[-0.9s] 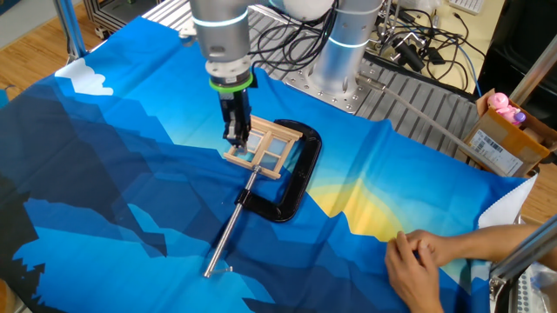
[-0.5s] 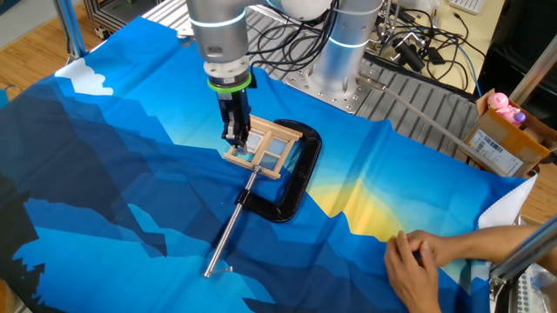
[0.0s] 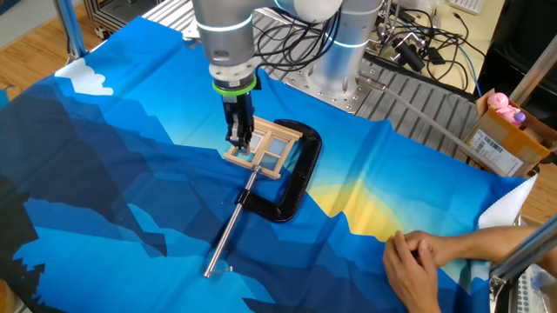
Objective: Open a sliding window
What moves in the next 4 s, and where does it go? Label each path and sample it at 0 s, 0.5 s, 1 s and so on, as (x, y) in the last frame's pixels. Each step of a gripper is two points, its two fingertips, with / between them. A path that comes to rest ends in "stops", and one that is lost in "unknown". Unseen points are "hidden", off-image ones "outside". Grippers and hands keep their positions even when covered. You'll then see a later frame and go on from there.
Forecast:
gripper: (245, 154)/(245, 154) (247, 155)/(247, 155) (249, 157)/(249, 157) (251, 155)/(251, 155) (252, 155)/(252, 155) (254, 152)/(254, 152) (256, 150)/(256, 150) (256, 150)/(256, 150) (254, 145)/(254, 145)

